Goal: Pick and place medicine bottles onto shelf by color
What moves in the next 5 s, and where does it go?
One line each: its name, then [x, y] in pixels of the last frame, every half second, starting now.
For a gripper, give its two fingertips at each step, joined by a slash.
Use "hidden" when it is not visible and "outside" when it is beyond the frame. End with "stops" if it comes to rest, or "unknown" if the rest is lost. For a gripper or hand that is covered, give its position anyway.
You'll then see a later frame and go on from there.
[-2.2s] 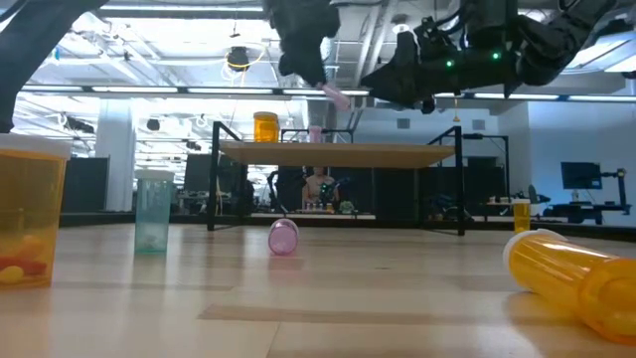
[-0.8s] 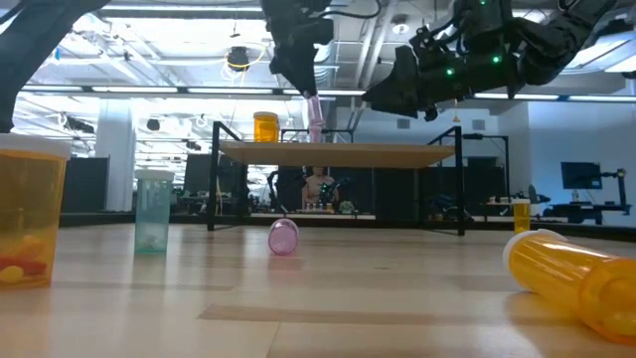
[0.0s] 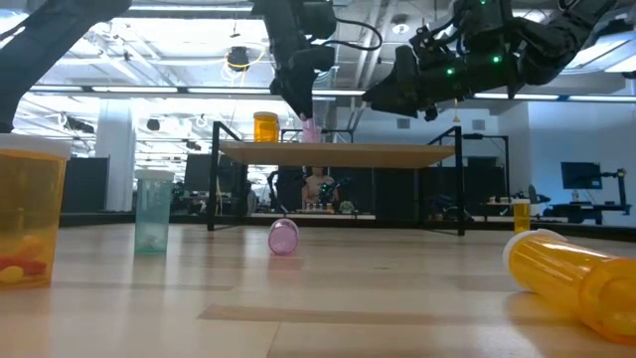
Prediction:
robot's left gripper: [305, 121]/[309, 118] [309, 122]/[313, 120] [308, 122]/[313, 120] [306, 117]/[312, 114] [305, 55]/[310, 46] outside outside outside [237, 23]/[234, 1] [243, 49]/[244, 31] [242, 47]/[244, 29]
robot's right gripper: [362, 97]/[372, 106] [362, 97]/[372, 107] [362, 97]/[372, 107] [362, 101]/[372, 111] [362, 105]/[372, 115] [360, 99]/[370, 111] [356, 81]/[365, 94] [355, 73]/[364, 88] [355, 70]/[361, 91] [362, 79]/[368, 101] [369, 55]/[375, 82]

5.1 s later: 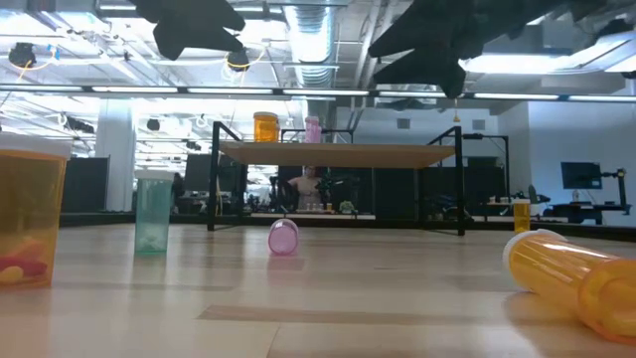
pink medicine bottle: [283, 238] [283, 238] [283, 238] [283, 238] [283, 238] [283, 238] [281, 237] [282, 237] [282, 237] [283, 237] [302, 200]
robot's right gripper: [370, 53]/[376, 80] [374, 48]/[378, 76] [326, 107]/[337, 124] [288, 172]/[312, 188] [277, 190]/[309, 201] [277, 186]/[308, 196] [273, 205]/[305, 210] [298, 250]/[327, 243] [306, 255]/[321, 245] [310, 254]/[319, 246] [307, 210]/[316, 206]

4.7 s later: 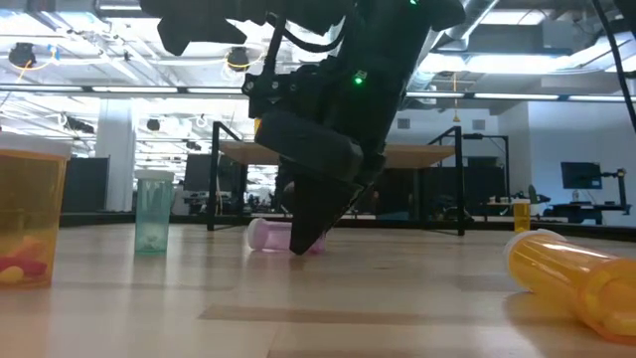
pink medicine bottle: [285, 237] [313, 175] [314, 79] [303, 51] [303, 51] [301, 43] [300, 37] [299, 34] [299, 34] [298, 34] [292, 28]
robot's left gripper: [246, 39]/[247, 19] [246, 38]/[247, 18] outside outside [294, 15]/outside [288, 33]/[281, 12] [297, 42]/[291, 22] [294, 39]/[288, 24] [293, 37]/[289, 26] [294, 37]/[290, 26] [286, 32]/[283, 20]
robot's right gripper: [306, 248]/[316, 241] [321, 186]/[330, 186] [318, 88]/[324, 96] [305, 62]/[311, 71] [304, 61]/[311, 70] [302, 51]/[308, 61] [301, 47]/[307, 57] [301, 43]/[307, 53] [301, 44]/[307, 53] [301, 43]/[307, 54] [304, 59]/[313, 72]

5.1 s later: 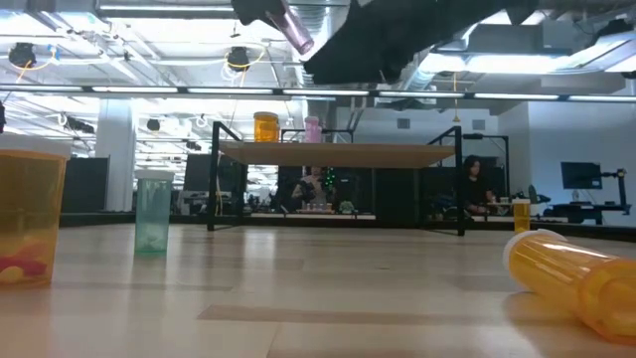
pink medicine bottle: [289, 25] [287, 58] [308, 117] [309, 125] [309, 126] [309, 103] [326, 48] [324, 40] [323, 38] [321, 38] [320, 46]
robot's left gripper: [285, 30]/[282, 20] [283, 59]/[284, 54] [302, 106]/[303, 103] [302, 125]/[302, 123] [298, 126]/[298, 124] [296, 107]/[296, 103] [316, 49]/[313, 39] [312, 43]/[309, 32] [307, 47]/[304, 36] [315, 40]/[311, 28] [329, 30]/[325, 18]
robot's right gripper: [307, 69]/[317, 80] [334, 69]/[344, 80] [352, 95]/[361, 104] [357, 93]/[364, 103] [356, 94]/[364, 103] [340, 97]/[355, 102] [336, 45]/[349, 57] [336, 40]/[349, 54] [337, 27]/[350, 42] [336, 44]/[349, 58] [336, 46]/[349, 60]

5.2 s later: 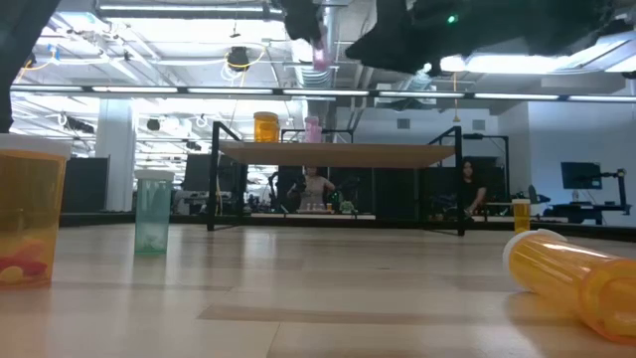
pink medicine bottle: [319, 49] [312, 99] [311, 129] stops
robot's left gripper: [320, 49]/[317, 41] [310, 93]/[312, 89] [309, 126]/[311, 123] [314, 125]/[317, 122] [312, 125]/[315, 122] [311, 126]/[315, 122] [296, 119]/[299, 113] [298, 46]/[299, 34] outside outside [282, 32]/[277, 10]
robot's right gripper: [346, 55]/[361, 63] [378, 34]/[395, 40] [380, 38]/[396, 43] [380, 38]/[396, 43] [380, 39]/[396, 44] [380, 39]/[396, 44] [380, 41]/[397, 46] [386, 37]/[402, 42] [387, 35]/[403, 39] outside/[428, 11] [417, 34]/[419, 52]

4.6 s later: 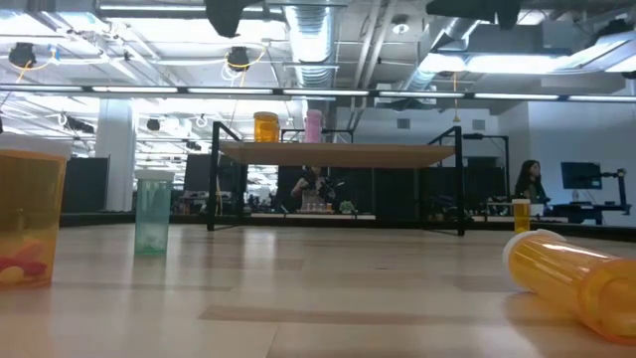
robot's left gripper: outside [286, 53]/[281, 33] [294, 71]/[290, 52] [228, 107]/[220, 87] [137, 128]/[117, 110] [106, 181]/[86, 170] [126, 196]/[105, 189] [130, 237]/[108, 235] [144, 233]/[123, 230] [147, 223]/[123, 216] [148, 218]/[124, 209]
robot's right gripper: outside/[428, 11] [409, 56]/[413, 71] [384, 82]/[390, 96] [365, 38]/[367, 60] [357, 22]/[359, 46] [358, 20]/[359, 45] [358, 22]/[360, 47] [358, 22]/[360, 47] [358, 25]/[360, 49] stops

